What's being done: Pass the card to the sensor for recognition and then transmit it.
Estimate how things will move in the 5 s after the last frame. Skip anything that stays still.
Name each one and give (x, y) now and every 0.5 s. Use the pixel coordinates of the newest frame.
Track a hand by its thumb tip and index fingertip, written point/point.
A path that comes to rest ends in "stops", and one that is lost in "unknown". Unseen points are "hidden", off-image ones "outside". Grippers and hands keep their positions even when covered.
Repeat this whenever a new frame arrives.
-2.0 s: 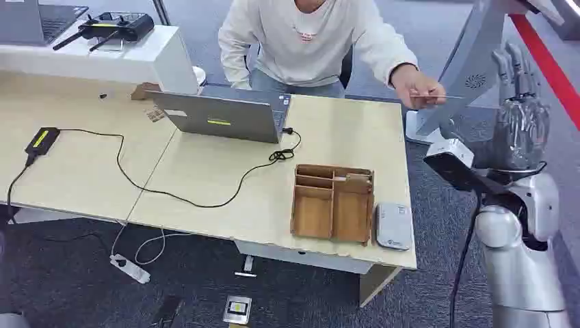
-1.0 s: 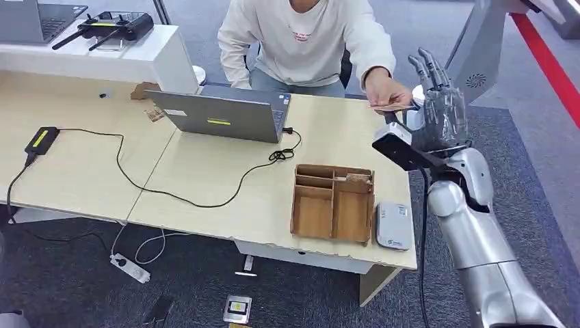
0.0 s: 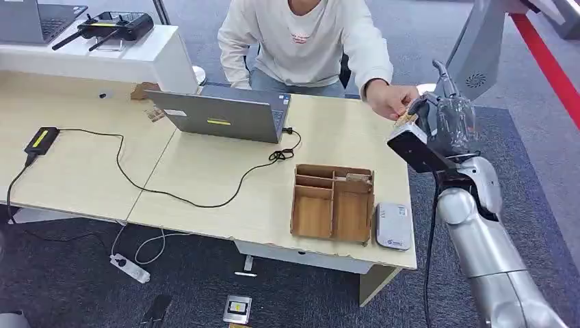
tan printed card: (407, 119) (415, 107) (423, 100) (427, 98) (416, 111) (417, 111) (422, 111) (419, 107) (418, 103) (421, 116) (417, 149)
right robot hand: (411, 125)/(411, 111) (424, 111)/(423, 93) (432, 105)/(434, 86) (434, 104)/(441, 85) (414, 123)/(437, 113) (415, 119)/(432, 90) (423, 117)/(426, 93) (425, 112)/(419, 101) (428, 109)/(420, 98) (431, 121)/(423, 111) (425, 153)/(416, 143)
human hand on the right: (402, 112)/(415, 101) (412, 100)/(422, 91) (421, 96)/(432, 88) (426, 94)/(438, 89) (416, 103)/(430, 105) (415, 106)/(430, 108) (419, 103)/(433, 101) (416, 100)/(436, 98) (371, 84)/(385, 87) (308, 62)/(306, 71) (306, 65)/(299, 74)

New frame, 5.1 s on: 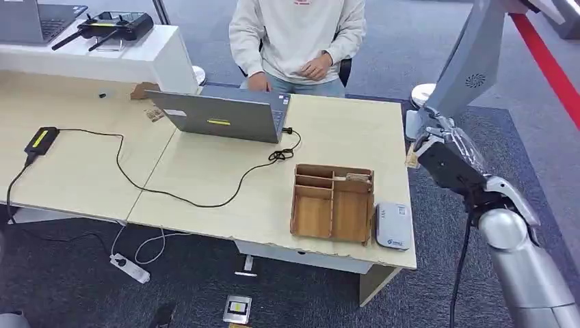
tan printed card: (416, 156) (414, 185) (435, 199) hidden hidden hidden hidden hidden hidden hidden hidden
right robot hand: (423, 159)/(415, 150) (420, 186)/(411, 175) (440, 198)/(433, 187) (433, 196)/(427, 185) (427, 194)/(421, 184) (421, 192)/(414, 182) (421, 201)/(413, 191) (421, 207)/(415, 198) (420, 209)/(414, 201) (419, 207)/(413, 199) (417, 205)/(411, 196)

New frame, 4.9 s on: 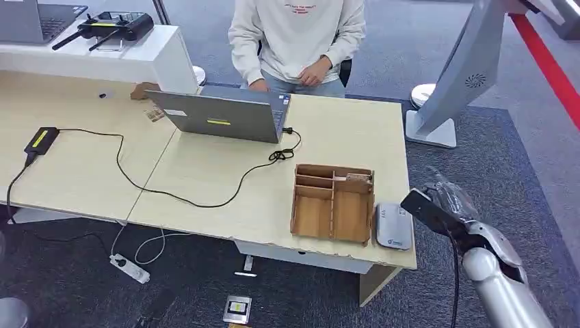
right robot hand: (418, 206)/(412, 197) (412, 203)/(407, 194) (409, 202)/(405, 193) (416, 206)/(411, 197) (426, 212)/(422, 204) (434, 209)/(430, 201) (452, 186)/(447, 176) (426, 192)/(420, 182) (416, 195)/(411, 186) (411, 198)/(406, 190) (406, 201)/(401, 193)

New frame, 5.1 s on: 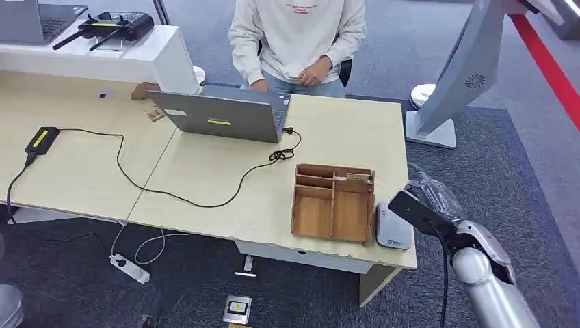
right robot hand: (405, 202)/(400, 194) (402, 204)/(397, 196) (406, 211)/(401, 203) (411, 219)/(407, 211) (413, 221)/(408, 212) (416, 219)/(412, 210) (433, 201)/(427, 191) (456, 151)/(451, 139) (441, 121)/(436, 109) (409, 126)/(406, 112) (401, 127)/(405, 89)
human hand on the right: (305, 69)/(298, 78) (305, 69)/(298, 78) (305, 69)/(298, 78) (305, 69)/(298, 78) (305, 69)/(298, 78) (305, 69)/(298, 78) (312, 62)/(308, 71) (362, 72)/(375, 75) (410, 113)/(435, 105) (399, 125)/(414, 110) (373, 121)/(381, 116)

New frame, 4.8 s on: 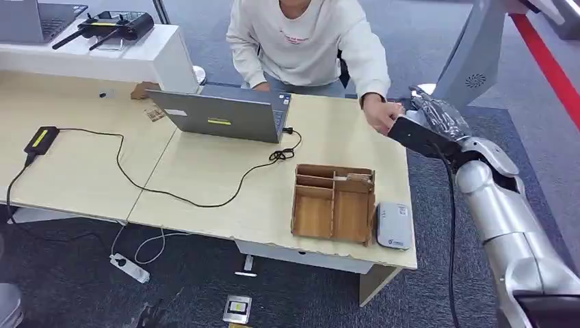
right robot hand: (404, 128)/(401, 103) (397, 127)/(411, 67) (396, 132)/(412, 69) (398, 167)/(410, 106) (391, 174)/(402, 120) (385, 175)/(397, 124) (378, 176)/(393, 129) (363, 177)/(378, 127) (338, 178)/(341, 128) (339, 182)/(340, 133) (340, 185)/(339, 139)
human hand on the right: (391, 130)/(401, 118) (346, 108)/(351, 112) (319, 82)/(324, 87) outside outside outside outside outside outside outside outside
human hand on the left: (272, 94)/(267, 101) (273, 92)/(268, 99) (285, 93)/(280, 100) outside outside outside outside outside outside outside outside

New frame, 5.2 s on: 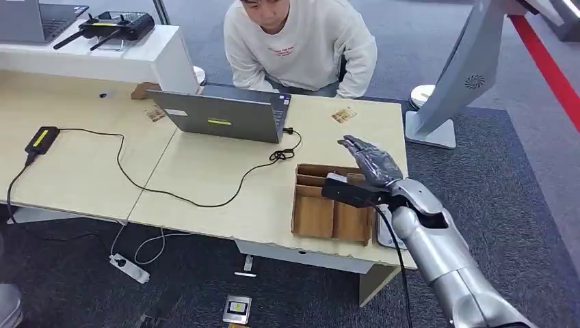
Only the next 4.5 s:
tan printed card: (358, 178) (358, 178) (358, 178) (360, 175) (365, 172) hidden hidden hidden (350, 109) (347, 115)
right robot hand: (341, 187)/(339, 141) (349, 187)/(347, 144) (355, 186)/(353, 146) (360, 181)/(358, 169) (372, 168)/(369, 156) (392, 128)/(389, 117) (397, 103)/(393, 92) (389, 89)/(388, 60) (372, 82)/(377, 25) (456, 51)/(488, 0)
human hand on the right: outside outside outside outside outside outside (377, 120)/(397, 126) (365, 113)/(381, 118) (344, 101)/(354, 106) (343, 100)/(350, 104)

